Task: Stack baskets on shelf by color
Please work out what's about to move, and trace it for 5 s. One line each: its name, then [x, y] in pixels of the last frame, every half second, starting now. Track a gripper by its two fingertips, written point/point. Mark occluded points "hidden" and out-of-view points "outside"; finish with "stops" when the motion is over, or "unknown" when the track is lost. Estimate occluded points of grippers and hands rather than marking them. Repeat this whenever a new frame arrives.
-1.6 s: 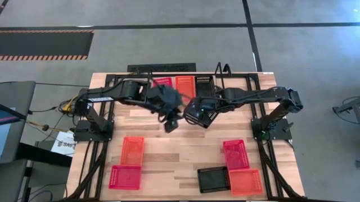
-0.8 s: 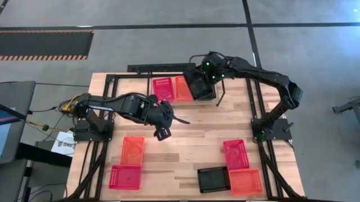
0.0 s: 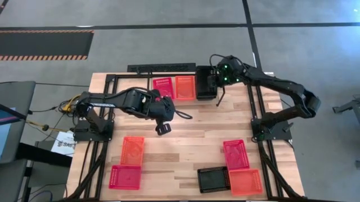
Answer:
robot's right gripper: [207, 84]/[207, 84] [206, 89]/[206, 89] [207, 88]/[207, 88] [210, 90]/[210, 90] [211, 90]/[211, 90] [213, 90]/[213, 90] [214, 91]/[214, 91] [212, 90]/[213, 90] [212, 90]/[214, 89] [211, 91]/[213, 91] [211, 86]/[215, 85]

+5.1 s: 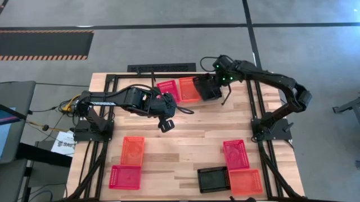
orange plastic basket: [132, 151] [132, 151] [132, 151] [132, 151] [132, 151] [132, 151] [132, 151] [133, 150] [134, 149] [135, 148] [146, 139]
robot's left gripper: [169, 109]/[170, 112] [169, 109]/[170, 112] [169, 109]/[170, 112] [169, 109]/[170, 112] [165, 109]/[167, 112] [158, 116]/[160, 119] [143, 143]/[146, 144] [141, 152]/[144, 153] [142, 155]/[145, 155] [142, 155]/[144, 155] [149, 147]/[149, 147]
robot's right gripper: [214, 84]/[217, 83] [213, 84]/[216, 83] [209, 95]/[209, 94] [206, 94]/[206, 94] [218, 86]/[218, 86] [213, 104]/[213, 103] [212, 105]/[212, 105] stops

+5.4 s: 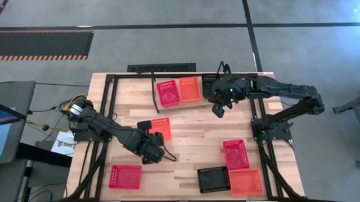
orange plastic basket: [157, 130] [165, 113] [174, 121] [181, 128] [182, 128] [183, 126] [184, 126] [186, 125] [187, 125] [189, 124] [189, 112]
robot's left gripper: [152, 141]/[152, 141] [161, 125]/[161, 125] [169, 130]/[169, 130] [175, 137]/[175, 137] [176, 139]/[176, 139] [177, 135]/[177, 135] [178, 135]/[178, 135] [180, 135]/[180, 135] [180, 133]/[180, 133] [181, 132]/[181, 134] [159, 120]/[160, 127]
robot's right gripper: [208, 102]/[208, 101] [193, 105]/[193, 105] [190, 106]/[189, 103] [194, 111]/[194, 108] [191, 115]/[190, 112] [190, 116]/[189, 113] [193, 116]/[192, 113] [192, 118]/[192, 115] [196, 122]/[195, 117] [196, 118]/[196, 118] [196, 108]/[196, 108]

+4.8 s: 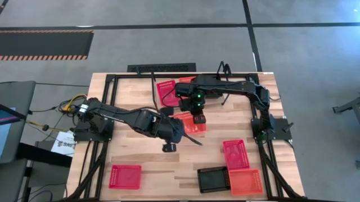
orange plastic basket: [190, 123] [189, 95] [196, 70] [195, 76] [191, 84] [189, 88] [190, 85] [190, 86] [192, 85] [191, 86] [189, 88]
robot's left gripper: [178, 126]/[178, 132] [157, 122]/[160, 128] [152, 124]/[155, 130] [135, 124]/[136, 129] [132, 121]/[134, 127] [133, 120]/[134, 126] stops
robot's right gripper: [194, 116]/[194, 116] [195, 89]/[195, 89] [211, 68]/[211, 68] [201, 85]/[201, 85] [196, 93]/[196, 93] [197, 93]/[197, 93] [198, 91]/[198, 91] [197, 92]/[197, 92] [199, 92]/[199, 92] [198, 92]/[198, 92] [196, 95]/[196, 95]

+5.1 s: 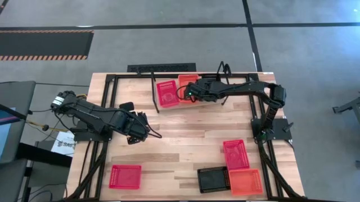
orange plastic basket: [188, 88] [187, 90] [186, 92] [187, 92] [187, 92] [187, 91] [186, 88] [181, 89] [177, 90] [182, 87] [200, 76]
robot's right gripper: [195, 95]/[195, 95] [190, 90]/[194, 90] [189, 90]/[194, 89] [196, 92]/[198, 91] [196, 91]/[197, 91] [196, 90]/[196, 90] [194, 87]/[194, 87] [191, 90]/[191, 90] [187, 90]/[187, 90] [190, 87]/[190, 87] [210, 74]/[210, 74]

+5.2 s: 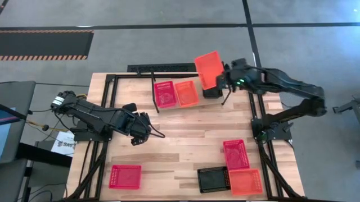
orange plastic basket: [210, 70] [201, 80] [187, 85] [185, 90] [188, 90] [187, 92] stops
robot's right gripper: [222, 73]/[222, 73] [211, 84]/[212, 84] [197, 86]/[197, 86] [194, 91]/[194, 91] [197, 91]/[197, 91] [196, 93]/[197, 93] [192, 88]/[194, 88] [192, 89]/[195, 88] [192, 96]/[196, 95] [189, 95]/[192, 94] [187, 111]/[187, 111]

